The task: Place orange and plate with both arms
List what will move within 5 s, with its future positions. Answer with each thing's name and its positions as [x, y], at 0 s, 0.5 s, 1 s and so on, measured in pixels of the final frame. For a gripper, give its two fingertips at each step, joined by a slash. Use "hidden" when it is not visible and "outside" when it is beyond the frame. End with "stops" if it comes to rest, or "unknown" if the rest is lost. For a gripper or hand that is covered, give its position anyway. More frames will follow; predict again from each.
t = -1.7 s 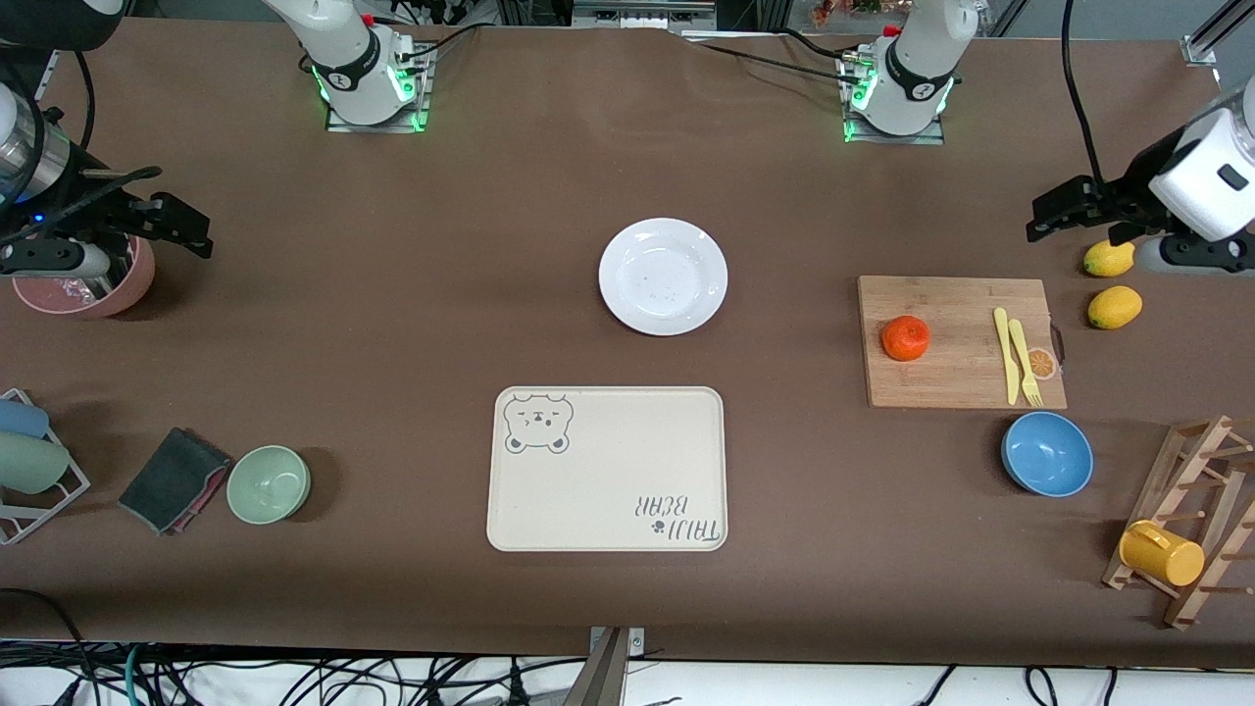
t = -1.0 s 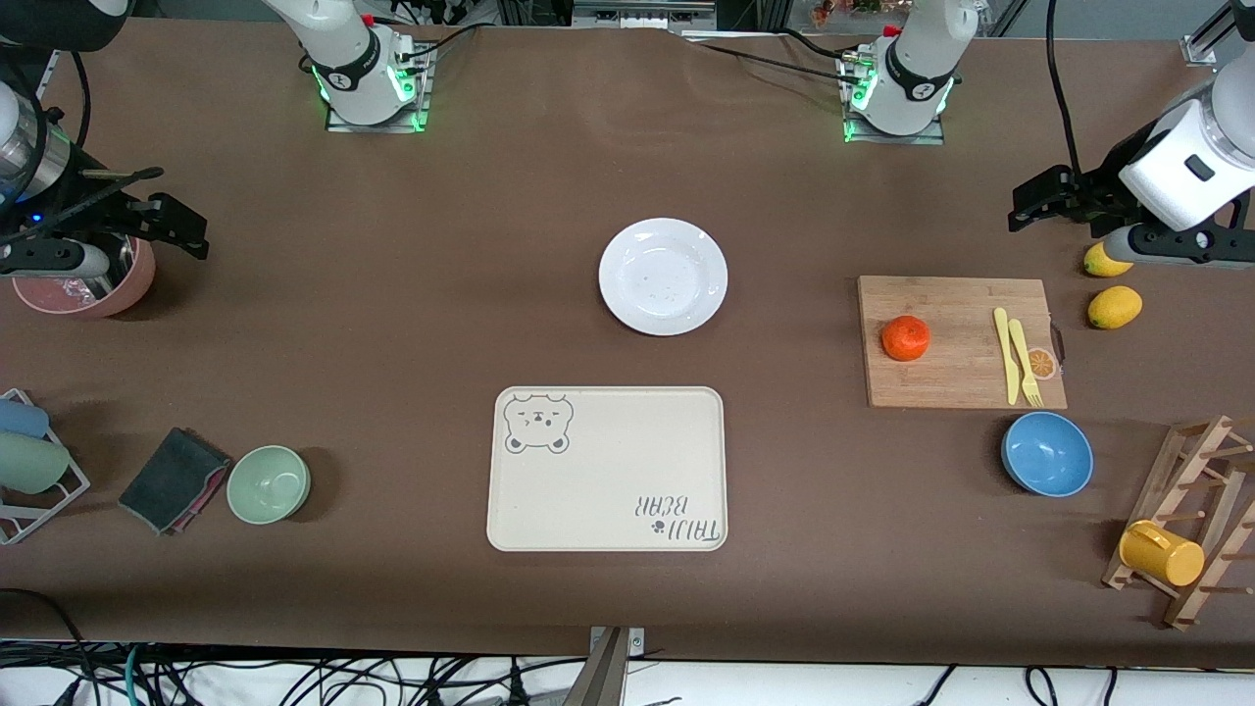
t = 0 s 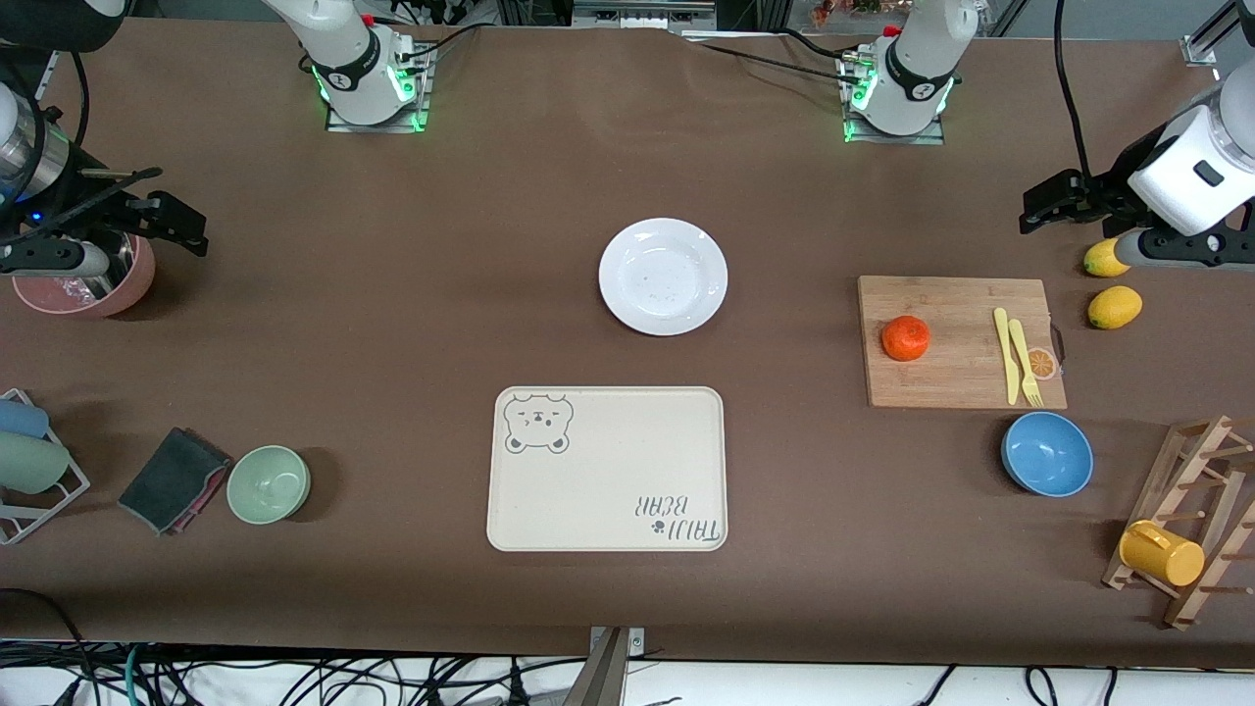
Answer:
robot's left gripper: [1026, 225]/[1102, 229] [1025, 224]/[1101, 229] [1024, 225]/[1100, 229] [1024, 225]/[1100, 230] [1024, 225]/[1099, 230] [1024, 226]/[1100, 230] [1024, 226]/[1100, 231] [1034, 230]/[1112, 232] [1027, 237]/[1104, 240] [993, 277]/[1062, 280] [958, 301]/[1020, 304]

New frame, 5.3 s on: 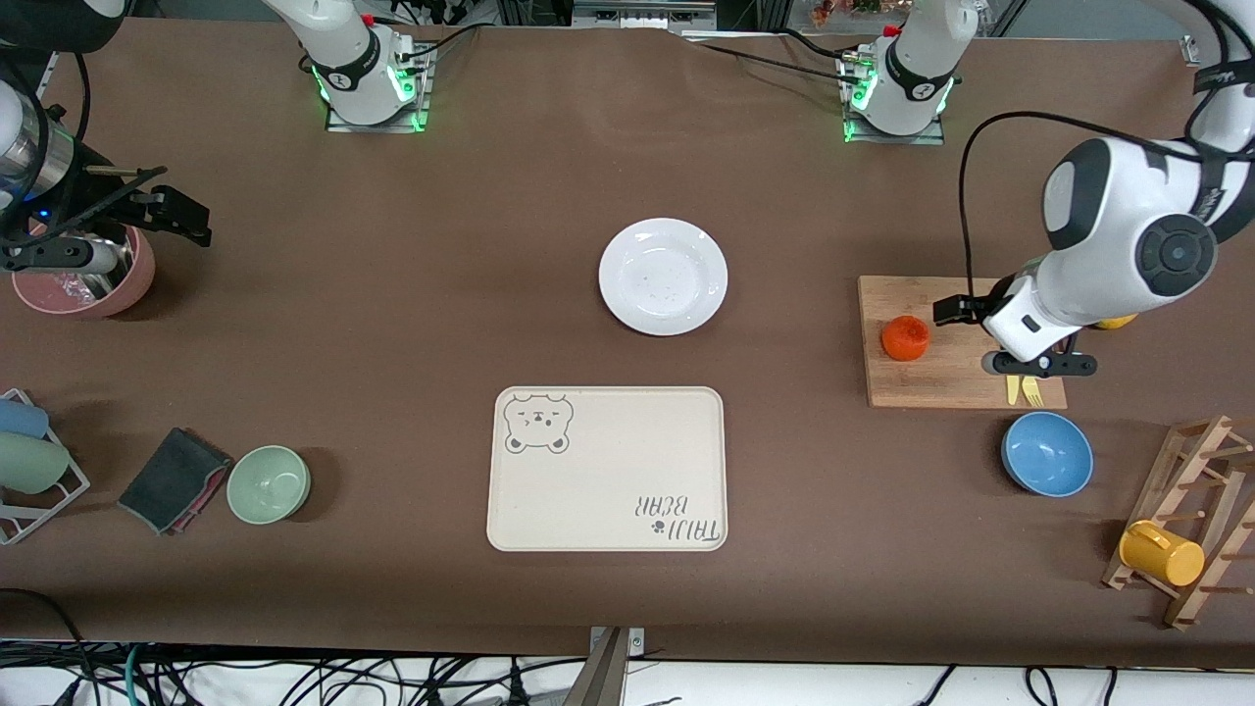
orange: [904, 337] [904, 337] [904, 337] [904, 338] [901, 339] [859, 336] [758, 306] [664, 279] stops
robot's left gripper: [939, 319]/[998, 321] [909, 328]/[961, 329] [896, 336]/[946, 336] [888, 340]/[935, 340] [894, 345]/[930, 345] [849, 337]/[884, 339] [740, 303]/[776, 304] [648, 279]/[682, 277] [647, 286]/[681, 283] [650, 292]/[697, 287] [740, 320]/[788, 303]
robot's right gripper: [127, 237]/[204, 240] [134, 254]/[211, 256] [141, 257]/[217, 259] stops

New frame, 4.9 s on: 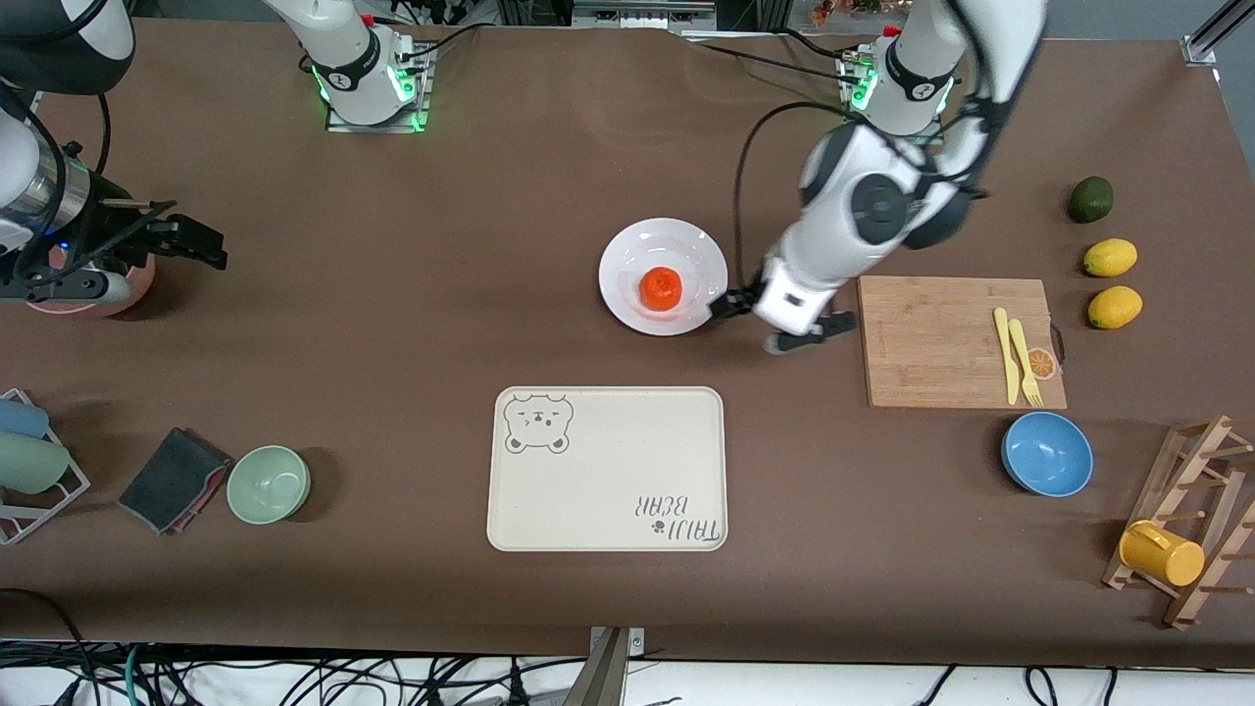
robot's left gripper: [721, 317]/[770, 302] [856, 310]/[908, 296] [968, 275]/[1035, 263] [1046, 251]/[1117, 238] [1068, 253]/[1142, 239] [1068, 257]/[1141, 243] [1068, 255]/[1141, 241] [1058, 248]/[1131, 235] [1067, 247]/[1141, 234] stops
robot's right gripper: [148, 261]/[221, 262] [228, 273]/[297, 267] [369, 283]/[425, 270] [519, 318]/[565, 310] [585, 321]/[621, 317] [595, 323]/[624, 304] [587, 312]/[611, 288] [599, 303]/[620, 282] [615, 294]/[627, 282] [621, 288]/[622, 288] [619, 299]/[620, 298]

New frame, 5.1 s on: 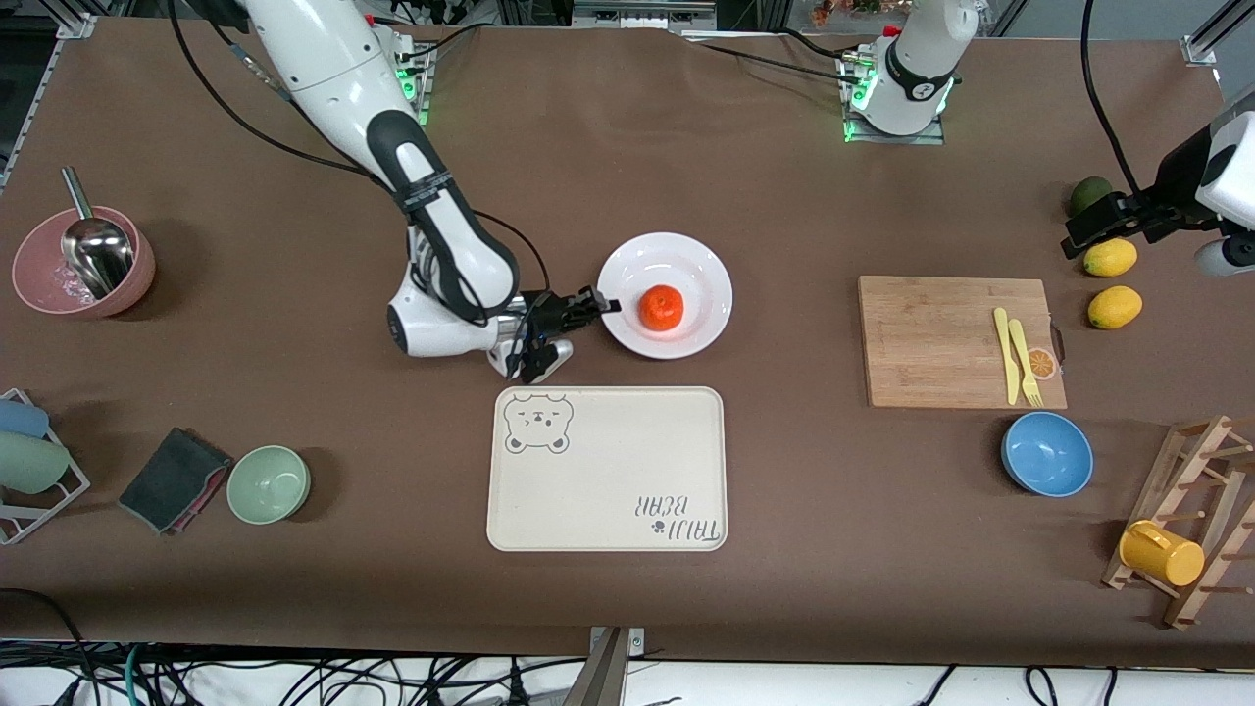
orange: [661, 308] [620, 398] [608, 437] [598, 473] stops
white plate: [663, 294] [629, 384] [618, 424] [608, 461] stops
robot's right gripper: [616, 308]/[617, 307] [576, 383]/[577, 382] [553, 439]/[553, 439] [559, 449]/[560, 449] [564, 447]/[565, 447] [564, 445]/[570, 445] [539, 450]/[567, 443] [492, 444]/[537, 432] [393, 411]/[452, 390] [287, 379]/[356, 355] [182, 315]/[259, 295]

